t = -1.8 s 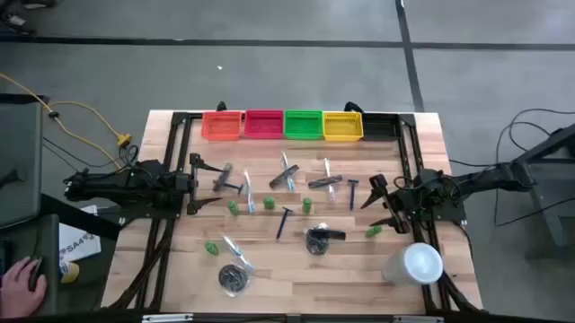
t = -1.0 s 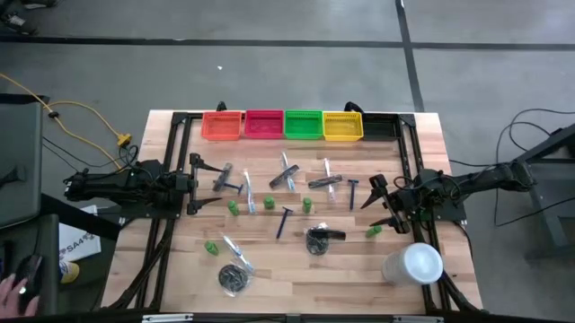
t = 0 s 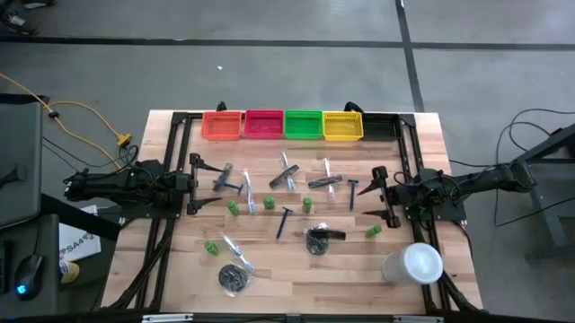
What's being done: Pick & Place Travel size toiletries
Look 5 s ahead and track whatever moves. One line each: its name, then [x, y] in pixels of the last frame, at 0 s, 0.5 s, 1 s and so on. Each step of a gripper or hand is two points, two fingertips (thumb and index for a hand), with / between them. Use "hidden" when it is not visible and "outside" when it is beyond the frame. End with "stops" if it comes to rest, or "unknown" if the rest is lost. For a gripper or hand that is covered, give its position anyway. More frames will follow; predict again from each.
robot's right gripper: [360, 212]/[356, 195] [360, 211]/[356, 194] [361, 199]/[357, 184] [358, 180]/[355, 176] [357, 180]/[356, 175] [355, 180]/[360, 176] [354, 180]/[366, 181] [354, 182]/[369, 181] [352, 187]/[366, 186] [349, 190]/[363, 189] [348, 191]/[357, 190]

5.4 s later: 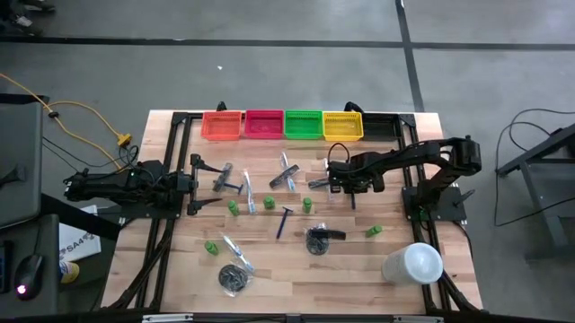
blue razor: [353, 194] [360, 182] [371, 151] hidden hidden hidden [380, 133] stops
human hand: outside outside outside [395, 321]/[412, 313] [393, 318]/[403, 306] [391, 317]/[397, 302] [392, 321]/[402, 316] outside outside outside outside
robot's right gripper: [351, 192]/[353, 192] [358, 177]/[359, 177] [373, 134]/[375, 133] [380, 119]/[382, 118] [387, 118]/[388, 117] [386, 119]/[390, 114] [367, 118]/[373, 115] [342, 154]/[347, 152] [340, 167]/[348, 168] [336, 175]/[345, 178] [332, 178]/[340, 180]

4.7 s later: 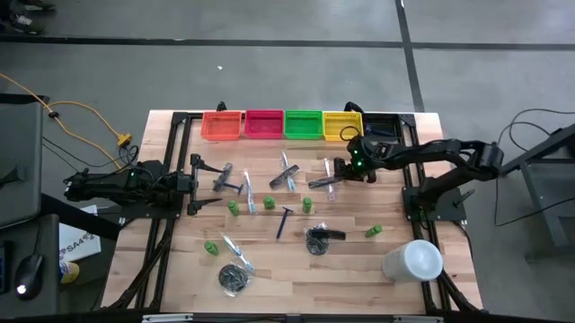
black comb in clear wrapper: [325, 181] [325, 181] [323, 182] [320, 181] [318, 173] [327, 144] [343, 119] [348, 120] [344, 126] stops
robot's right gripper: [333, 176]/[341, 179] [333, 179]/[339, 180] [335, 179]/[337, 180] [332, 177]/[334, 177] [326, 170]/[326, 170] [337, 137]/[337, 137] [355, 119]/[356, 119] [352, 118]/[352, 118] [347, 118]/[350, 120] [343, 114]/[348, 117] [331, 135]/[333, 134]

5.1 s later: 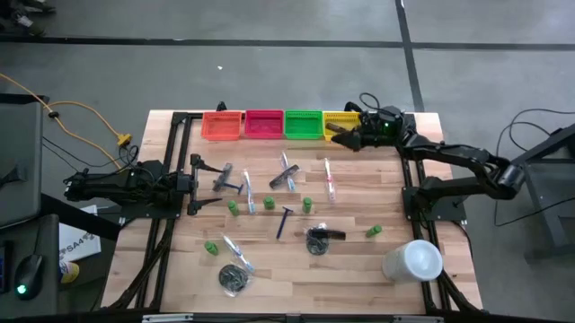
robot's right gripper: [330, 141]/[331, 140] [322, 158]/[323, 155] [326, 200]/[327, 196] [340, 230]/[339, 222] [334, 235]/[332, 227] [334, 234]/[331, 227] [335, 236]/[332, 228] [334, 237]/[332, 229] [333, 237]/[331, 229] [334, 239]/[332, 231] [331, 242]/[329, 235]

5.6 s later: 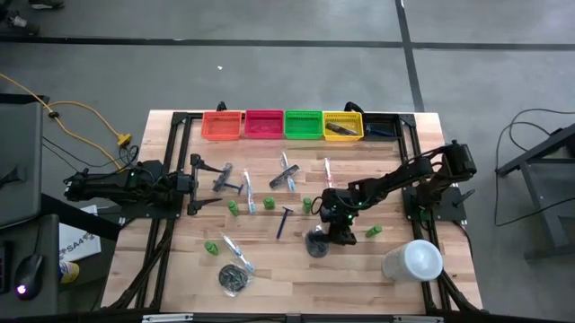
black comb: [328, 238] [330, 234] [332, 230] [331, 175] [335, 126] [342, 115] [345, 122] [342, 127] stops
robot's right gripper: [331, 240]/[330, 237] [330, 236]/[330, 236] [334, 228]/[334, 228] [330, 175]/[330, 174] [338, 119]/[338, 118] [344, 112]/[345, 112] [344, 118]/[344, 117] [344, 121]/[344, 120] [343, 122]/[345, 118] [334, 128]/[337, 124] [339, 125]/[342, 121]

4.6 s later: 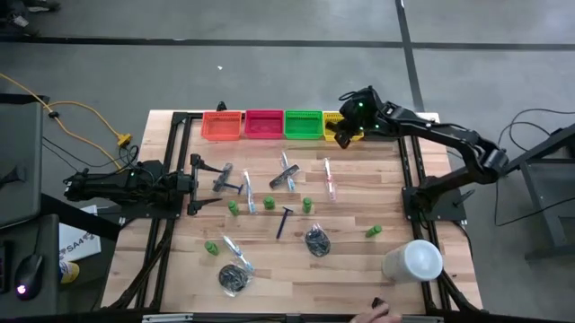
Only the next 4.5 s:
robot's left gripper: [225, 173]/[223, 199] [225, 173]/[223, 199] [225, 173]/[223, 199] [223, 167]/[224, 193] [223, 166]/[225, 192] [223, 167]/[224, 193] [224, 172]/[224, 187] [224, 179]/[225, 184] [221, 181]/[226, 175] [219, 190]/[231, 180]
robot's right gripper: [332, 130]/[335, 126] [341, 124]/[344, 120] [350, 142]/[352, 138] [361, 164]/[361, 162] [362, 170]/[363, 167] stops

